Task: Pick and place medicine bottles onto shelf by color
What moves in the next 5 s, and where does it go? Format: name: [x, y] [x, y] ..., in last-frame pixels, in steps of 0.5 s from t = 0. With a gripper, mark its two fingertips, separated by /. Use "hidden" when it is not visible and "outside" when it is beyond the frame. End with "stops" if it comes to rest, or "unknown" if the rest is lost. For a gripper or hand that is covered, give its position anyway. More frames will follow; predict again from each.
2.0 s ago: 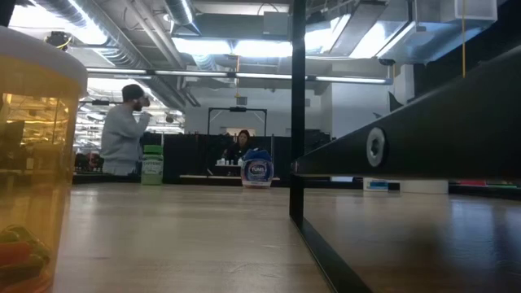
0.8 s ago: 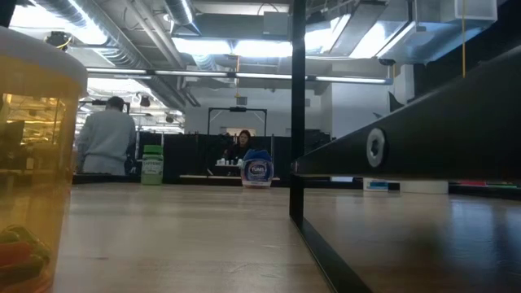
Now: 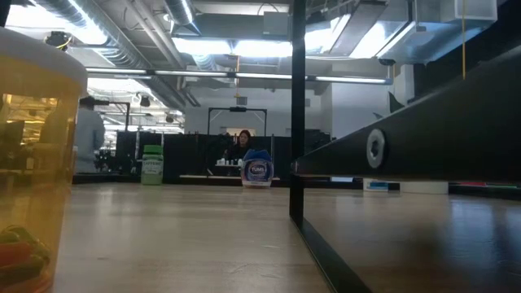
white medicine bottle: hidden hidden hidden hidden hidden hidden hidden [487, 4] [494, 10] [493, 21] [502, 21]

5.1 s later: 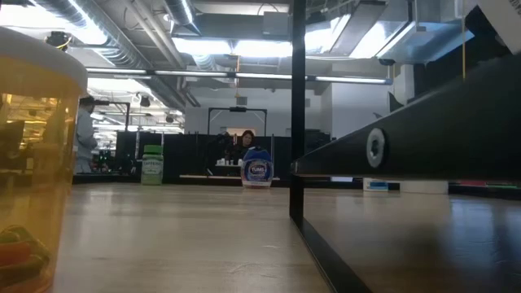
robot's right gripper: outside outside outside outside outside outside outside outside/[511, 28] outside/[507, 30] outside outside

